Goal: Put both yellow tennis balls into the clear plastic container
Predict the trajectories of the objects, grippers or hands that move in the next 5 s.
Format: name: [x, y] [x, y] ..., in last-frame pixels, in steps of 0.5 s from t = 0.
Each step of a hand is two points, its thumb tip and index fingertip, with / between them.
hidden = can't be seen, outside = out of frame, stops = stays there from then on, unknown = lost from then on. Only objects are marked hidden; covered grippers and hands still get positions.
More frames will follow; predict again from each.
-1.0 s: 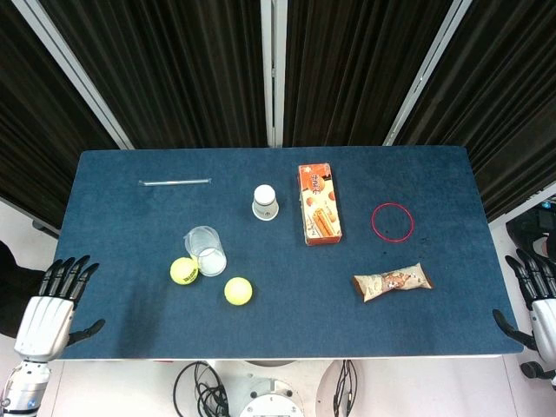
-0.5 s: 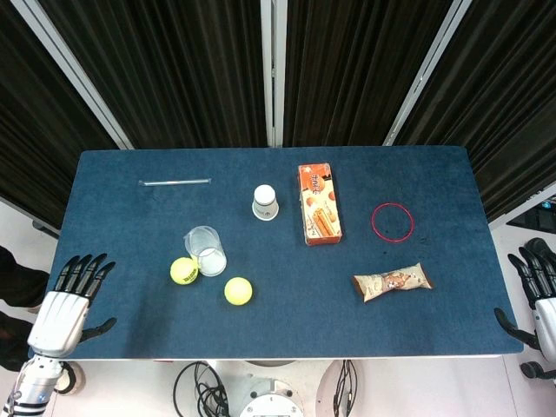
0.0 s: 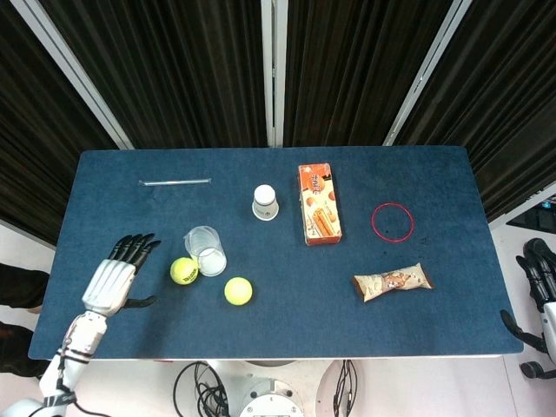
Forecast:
yellow tennis ball: [184, 271] [184, 271] [184, 271] [183, 271] [172, 267] [143, 251] [176, 236] [197, 240] [207, 254] stops
left robot hand: [156, 298]/[160, 242] [179, 295]/[184, 241] [183, 290]/[188, 247] [184, 288]/[189, 255] [173, 285]/[178, 252] [148, 269]/[148, 235] [179, 254]/[181, 219] [198, 256]/[201, 219] [196, 264]/[201, 211] [167, 297]/[172, 248] [200, 328]/[223, 295]
right robot hand: [502, 311]/[517, 257] [508, 310]/[525, 255] [510, 309]/[525, 255] [509, 308]/[526, 254] [508, 308]/[524, 254] [503, 308]/[518, 255] [506, 307]/[522, 254] [511, 305]/[526, 253] [510, 305]/[526, 253] [504, 308]/[520, 255] [506, 313]/[524, 260]

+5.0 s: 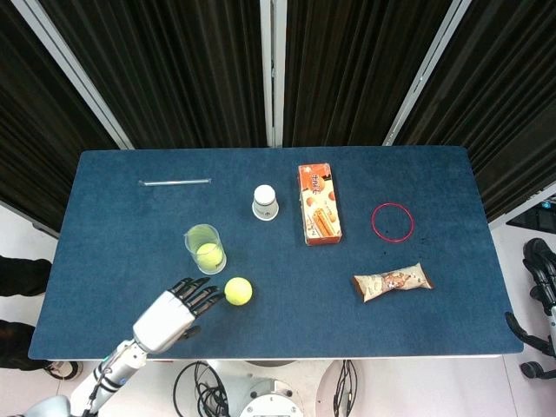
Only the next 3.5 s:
yellow tennis ball: [238, 291] [238, 291] [238, 291] [238, 291] [223, 275] [203, 241] [205, 247] [206, 248]
left robot hand: [200, 328]/[223, 295] [231, 308]/[257, 294] [229, 303]/[254, 284] [229, 303]/[252, 282] [216, 292]/[235, 260] [198, 256]/[212, 223] [188, 254]/[204, 212] [137, 275]/[140, 223]
right robot hand: [506, 313]/[524, 260] [514, 314]/[526, 256] [516, 311]/[526, 255] [515, 310]/[526, 254] [512, 311]/[526, 255] [521, 315]/[526, 256] [517, 314]/[526, 256] [516, 314]/[526, 256]

